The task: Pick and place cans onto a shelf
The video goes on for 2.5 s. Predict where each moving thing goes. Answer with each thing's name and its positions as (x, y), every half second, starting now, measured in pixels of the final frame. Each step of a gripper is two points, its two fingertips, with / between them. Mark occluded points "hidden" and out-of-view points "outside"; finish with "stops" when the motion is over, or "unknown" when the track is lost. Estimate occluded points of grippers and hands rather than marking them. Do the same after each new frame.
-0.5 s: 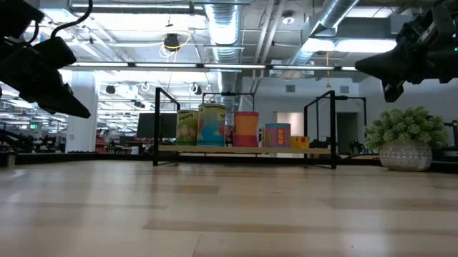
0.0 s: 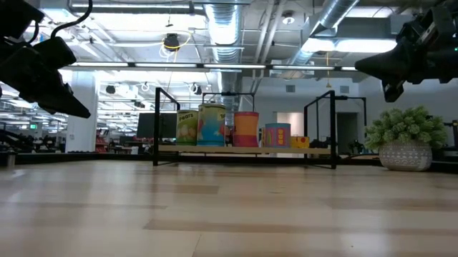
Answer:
robot's left gripper: (88, 117)/(86, 115) (73, 121)/(68, 118) stops

